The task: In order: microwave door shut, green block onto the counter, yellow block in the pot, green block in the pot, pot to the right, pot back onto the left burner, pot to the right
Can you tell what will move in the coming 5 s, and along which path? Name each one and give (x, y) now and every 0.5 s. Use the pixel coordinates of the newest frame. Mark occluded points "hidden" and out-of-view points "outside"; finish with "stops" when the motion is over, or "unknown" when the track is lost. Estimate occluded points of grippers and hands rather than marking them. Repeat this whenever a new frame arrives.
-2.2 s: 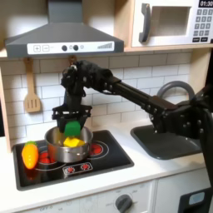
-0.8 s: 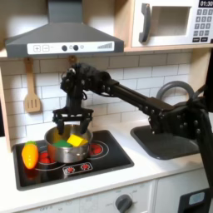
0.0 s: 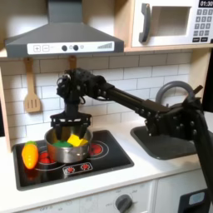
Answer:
silver metal pot: (69, 144) (69, 144) (71, 144) (77, 143) (88, 142) (100, 140) (111, 139) (122, 138) (125, 138) stops
green block: (62, 147) (62, 147) (64, 147) (70, 146) (81, 144) (93, 142) (104, 141) (115, 139) (118, 139) (118, 140) (119, 141)
yellow block: (75, 141) (75, 141) (77, 141) (83, 141) (94, 139) (105, 139) (115, 137) (125, 136) stops
gripper: (69, 135) (69, 137) (78, 140) (84, 139) (95, 138) (107, 137) (121, 135) (129, 134) (132, 135) (133, 135) (134, 126)

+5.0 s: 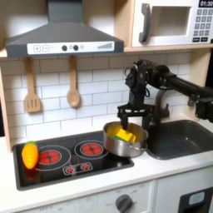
silver metal pot: (125, 139) (125, 139) (125, 139) (125, 139) (124, 140) (116, 142) (105, 143) (96, 142) (88, 143) (81, 145) (76, 146)
green block: (119, 141) (119, 141) (119, 141) (119, 141) (118, 142) (109, 144) (99, 144) (89, 144) (81, 145) (74, 147) (70, 148)
yellow block: (124, 136) (125, 136) (125, 136) (124, 136) (122, 137) (115, 138) (106, 139) (98, 139) (90, 140) (83, 142) (79, 142)
gripper: (134, 126) (127, 127) (122, 129) (119, 133) (116, 136) (106, 138) (96, 139) (85, 139) (77, 141) (69, 142) (62, 143)

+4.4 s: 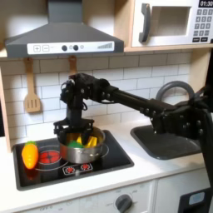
silver metal pot: (82, 145) (77, 146) (73, 147) (69, 147) stops
green block: (75, 147) (71, 148) (66, 149) (63, 150) stops
yellow block: (84, 141) (80, 142) (76, 143) (73, 144) stops
gripper: (71, 142) (64, 143) (60, 144) (60, 145) (66, 131) (84, 113) (114, 108) (136, 104) (146, 90) (147, 72) (145, 58)

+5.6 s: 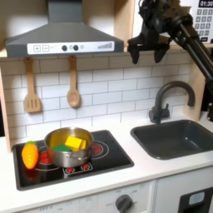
gripper: (146, 57) (149, 52) (149, 46) (150, 38) (150, 34) (149, 32) (148, 32) (147, 32) (149, 34) (152, 36) (151, 47)

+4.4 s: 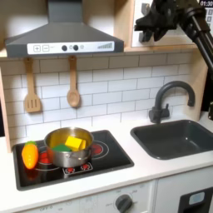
gripper: (151, 35) (152, 44) (147, 65) (133, 80) (117, 95) (115, 122) (111, 130) (94, 127) (79, 127) (71, 130) (70, 135)

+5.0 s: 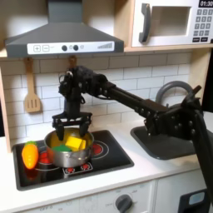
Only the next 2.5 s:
silver metal pot: (69, 147) (78, 146) (87, 145) (96, 145) (105, 145) (114, 145)
green block: (62, 150) (70, 149) (79, 148) (88, 148) (97, 148) (107, 148)
yellow block: (74, 143) (81, 143) (88, 143) (96, 143) (105, 144) (113, 144)
gripper: (70, 135) (77, 140) (94, 136) (107, 135) (113, 140) (121, 140)

